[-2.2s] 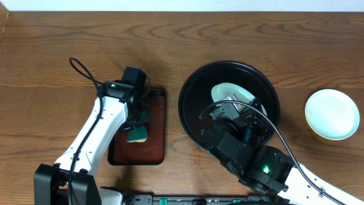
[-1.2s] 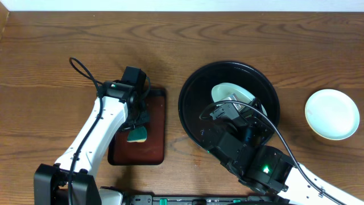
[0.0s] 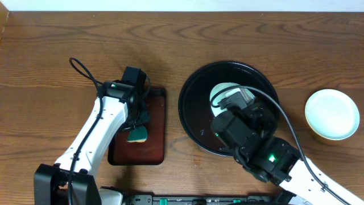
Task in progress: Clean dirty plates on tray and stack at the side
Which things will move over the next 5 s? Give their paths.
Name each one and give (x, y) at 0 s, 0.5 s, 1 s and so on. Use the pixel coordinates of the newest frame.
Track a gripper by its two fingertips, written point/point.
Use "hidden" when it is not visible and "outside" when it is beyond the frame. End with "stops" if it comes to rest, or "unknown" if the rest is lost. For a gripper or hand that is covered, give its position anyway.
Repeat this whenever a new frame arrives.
pale green plate: (235, 106) (266, 91) (336, 104) (334, 110) (333, 114) stops
robot's left gripper: (132, 124)/(133, 124) (132, 125)/(133, 124) (132, 125)/(133, 124) (132, 125)/(133, 124) (132, 123)/(133, 123) (127, 125)/(143, 123) (115, 121)/(138, 118) (96, 147)/(124, 144) stops
robot's right gripper: (257, 99)/(257, 99) (298, 98)/(298, 98) (358, 127)/(358, 127) (348, 121)/(355, 135) (298, 77)/(311, 83) (248, 122)/(264, 118) (230, 132)/(256, 113) (233, 136)/(258, 119) (233, 136)/(259, 119) (261, 130)/(294, 117) (259, 124)/(291, 117)

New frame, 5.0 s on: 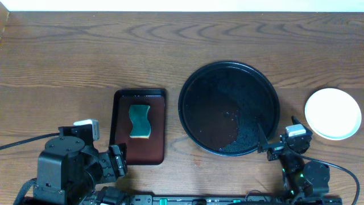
robot's left gripper: (95, 149)/(123, 146) (95, 149)/(123, 146) (95, 149)/(123, 146) (87, 119)/(114, 114) (92, 114)/(115, 110) (98, 115)/(120, 111) (101, 119)/(123, 115) stops

